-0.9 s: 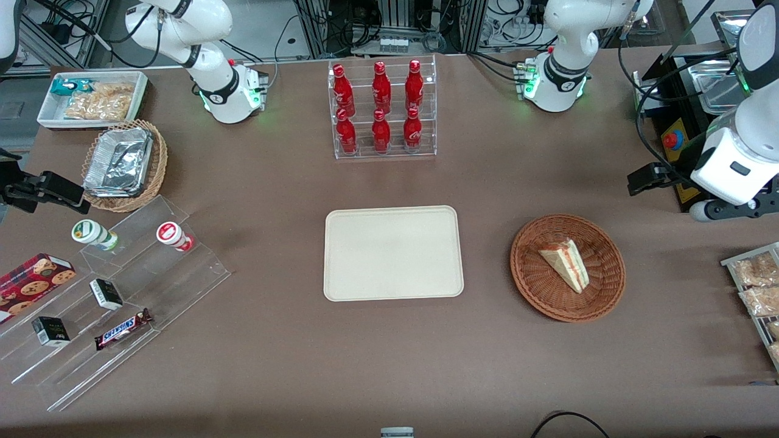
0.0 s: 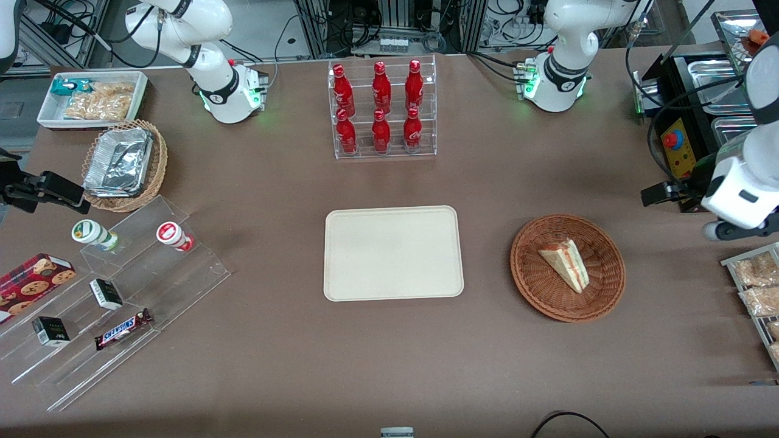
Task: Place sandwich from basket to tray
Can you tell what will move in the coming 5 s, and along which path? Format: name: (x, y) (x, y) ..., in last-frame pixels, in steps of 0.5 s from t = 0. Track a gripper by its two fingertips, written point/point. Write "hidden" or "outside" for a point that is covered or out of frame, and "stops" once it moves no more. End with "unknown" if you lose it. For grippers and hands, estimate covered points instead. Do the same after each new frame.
triangular sandwich: (566, 264) (566, 264) (566, 264) (563, 265) (541, 271) (519, 276) (476, 266) (432, 254) (408, 254) (401, 250) (400, 249)
right gripper: (722, 236)/(746, 232) (666, 250)/(688, 244) (610, 263)/(630, 255) (559, 276)/(577, 266) (538, 280)/(554, 272) (517, 284)/(531, 278) (471, 274)/(486, 271) (424, 263)/(440, 263) (400, 265)/(416, 265) (393, 262)/(411, 262) (461, 270)/(483, 265)

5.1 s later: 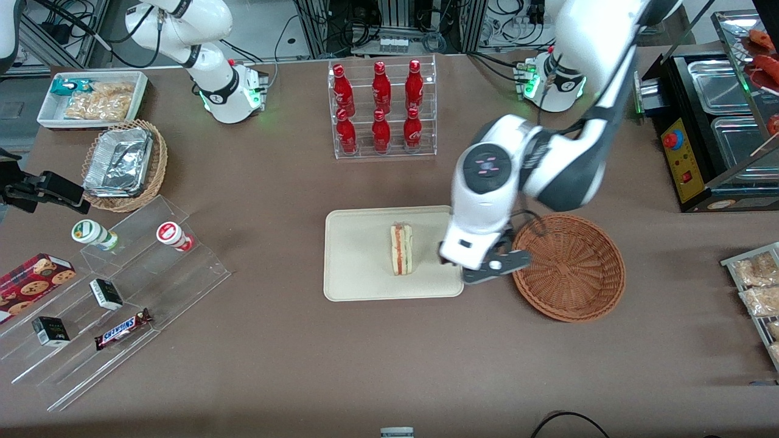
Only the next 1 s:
right gripper: (472, 271)/(495, 265) (622, 260)/(646, 255) (688, 211)/(712, 208)

